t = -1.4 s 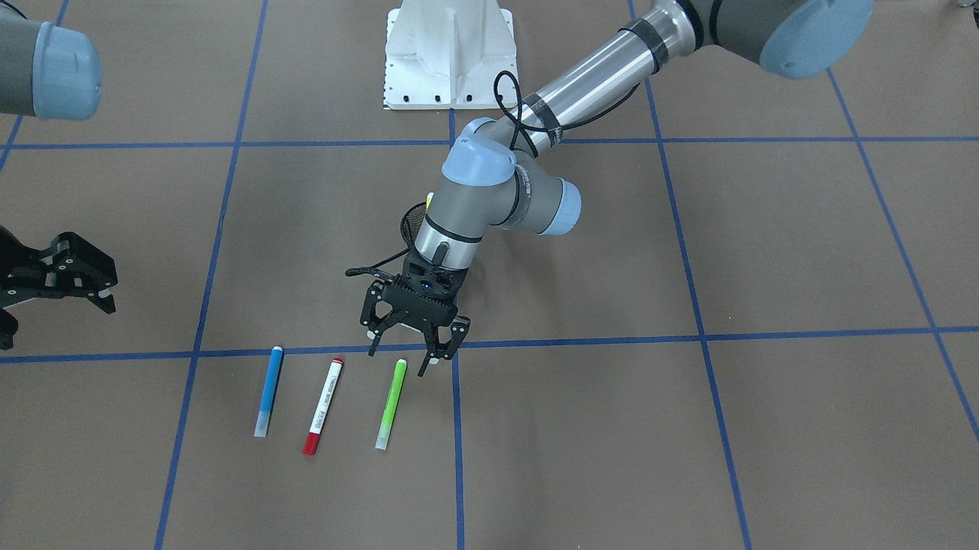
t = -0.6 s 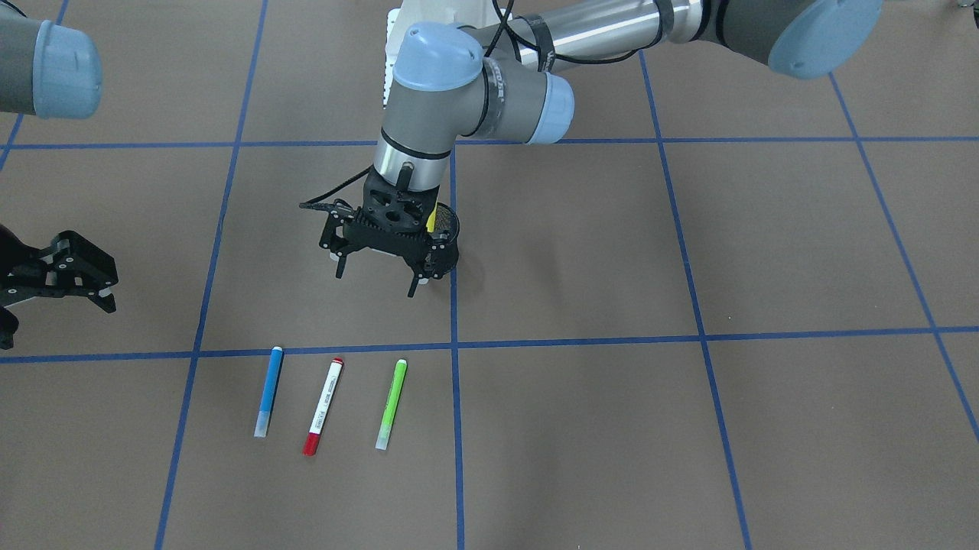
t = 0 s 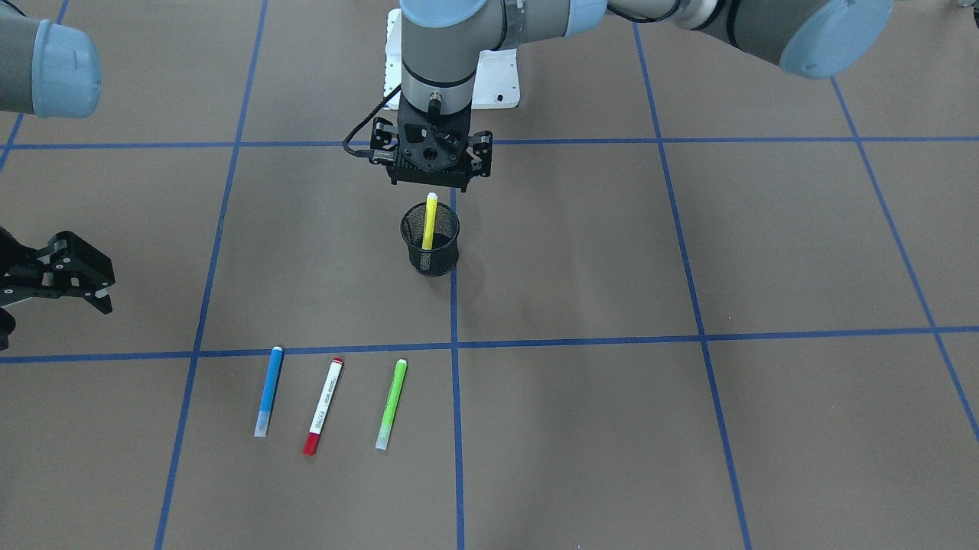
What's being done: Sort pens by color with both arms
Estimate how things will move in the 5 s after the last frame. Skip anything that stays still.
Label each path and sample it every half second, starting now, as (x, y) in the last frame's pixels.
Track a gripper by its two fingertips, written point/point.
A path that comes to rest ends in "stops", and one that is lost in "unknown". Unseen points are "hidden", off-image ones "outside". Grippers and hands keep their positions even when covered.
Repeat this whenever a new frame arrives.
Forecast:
yellow pen: (428, 232) (428, 232) (428, 232) (428, 232) (428, 232) (428, 232) (429, 232) (431, 232) (428, 228) (415, 213) (405, 215)
robot's left gripper: (460, 190)/(398, 182) (471, 191)/(416, 188) (460, 206)/(416, 205) (451, 207)/(421, 207) (450, 207)/(421, 207) (447, 203)/(420, 203) (443, 201)/(422, 201) (440, 200)/(426, 200) (434, 193)/(423, 192) (423, 177)/(412, 177) (413, 159)/(400, 157)

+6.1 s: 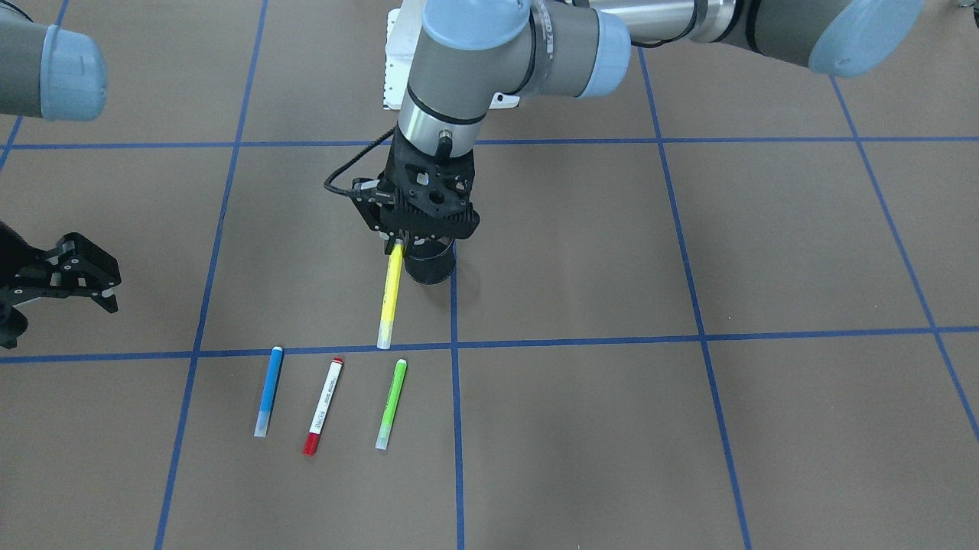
yellow pen: (392, 293) (407, 334) (422, 374) (437, 414) stops
robot's left gripper: (404, 252)/(391, 250) (431, 348)/(418, 346) (462, 390)/(450, 388) (451, 377)/(437, 374) (467, 376)/(410, 360) (544, 346)/(485, 334) (692, 282)/(631, 265) (870, 251)/(805, 228) outside/(956, 188) outside outside
robot's right gripper: (110, 305)/(19, 338) (113, 304)/(22, 337) (115, 304)/(24, 337) (115, 304)/(25, 336) (115, 304)/(25, 337) (92, 309)/(2, 342) outside outside outside outside outside

